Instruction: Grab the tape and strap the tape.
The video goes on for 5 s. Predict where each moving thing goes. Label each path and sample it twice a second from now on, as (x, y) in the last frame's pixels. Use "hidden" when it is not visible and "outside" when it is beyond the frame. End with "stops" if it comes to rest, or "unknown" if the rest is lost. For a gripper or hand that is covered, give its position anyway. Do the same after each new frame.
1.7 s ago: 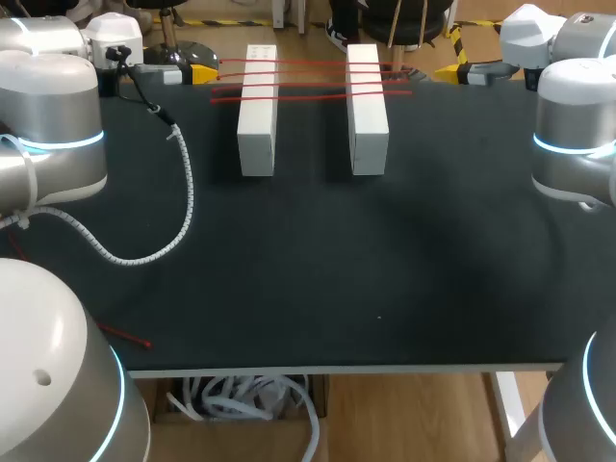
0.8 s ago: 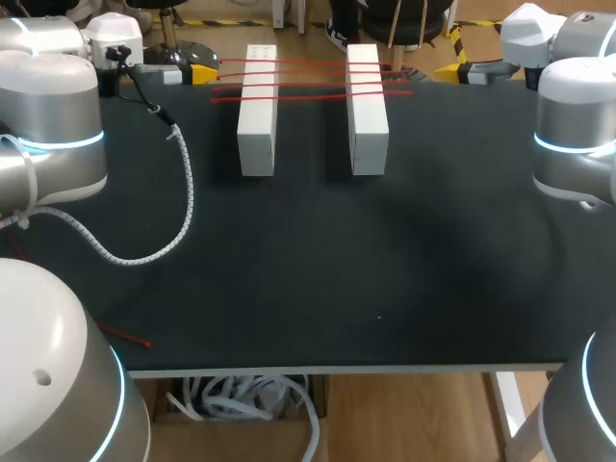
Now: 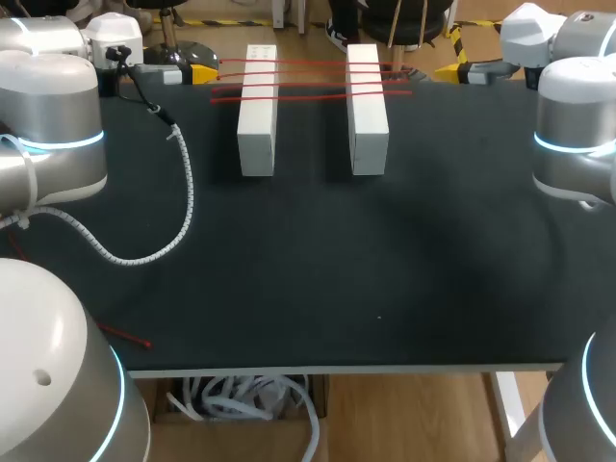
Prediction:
robot's left gripper: (182, 62) (196, 66) (200, 76) (199, 75) (200, 77) (201, 76) (211, 83) (215, 91) (214, 97) (211, 98) (211, 101)

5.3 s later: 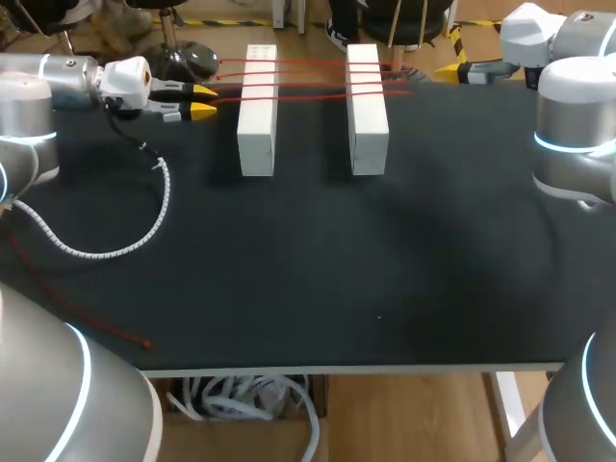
red zip tie: (311, 97) (314, 102) (316, 101) (323, 100) (325, 97) (326, 95) (326, 91) (327, 83) (332, 70) (344, 59) (349, 54)
robot's left gripper: (211, 101) (212, 99) (213, 97) (221, 87) (227, 83) (227, 80) (227, 80) (228, 71) (235, 50) (242, 37) (246, 27)

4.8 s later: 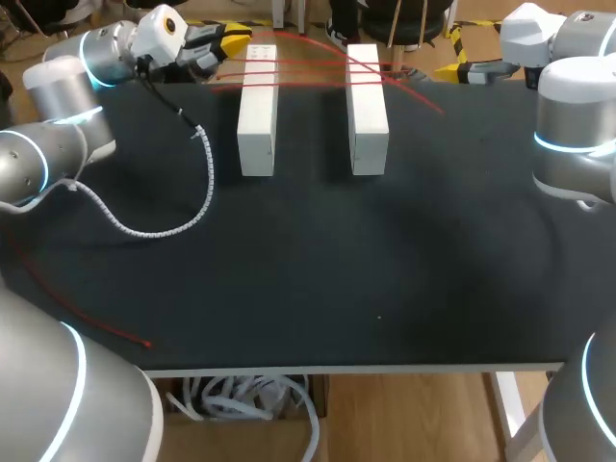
red zip tie: (349, 59) (349, 47) stops
robot's right gripper: (467, 49) (467, 49) (468, 49) (468, 58) (474, 71) (460, 93) (458, 93) (453, 106) (460, 94) (471, 89) (479, 98)

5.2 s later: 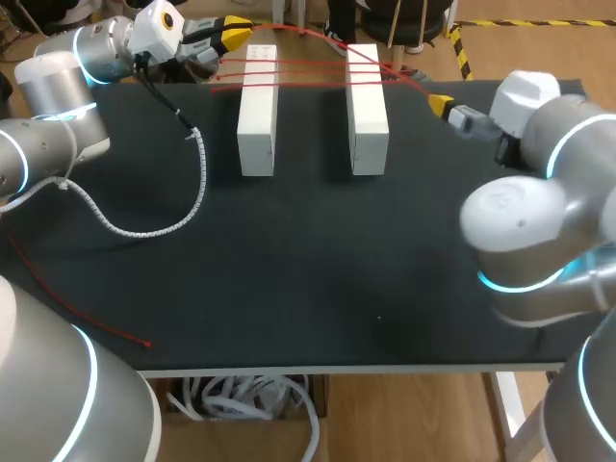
robot's right gripper: (479, 102) (471, 108) (469, 110) (462, 111) (454, 101) (451, 98) (452, 99) (441, 91) (435, 93) (423, 96) (406, 92)

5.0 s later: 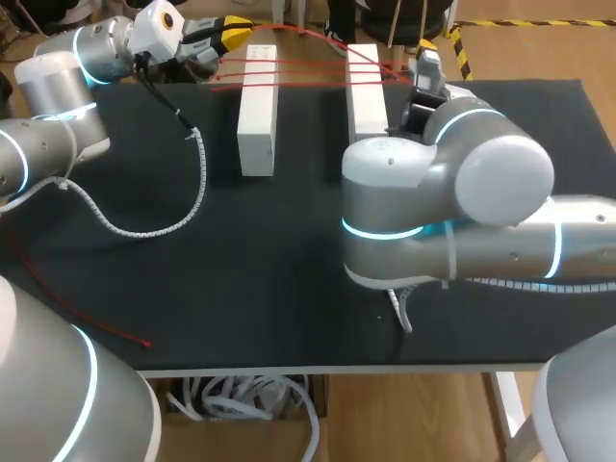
robot's right gripper: (406, 92) (403, 87) (404, 75) (397, 71) (391, 56) (395, 45) (399, 41) (411, 43) (425, 49) (430, 50) (430, 56)

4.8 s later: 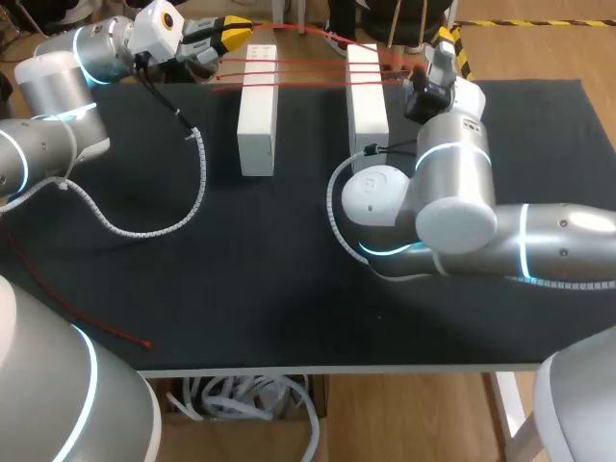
red zip tie: (351, 41) (351, 41) (352, 40) (354, 39) (355, 38) (356, 40) (357, 42) (362, 38) (367, 33) (369, 31) (375, 18)
robot's left gripper: (245, 27) (245, 27) (245, 27) (245, 27) (245, 27) (245, 27) (245, 27) (248, 31) (256, 20) (258, 13) (265, 6)

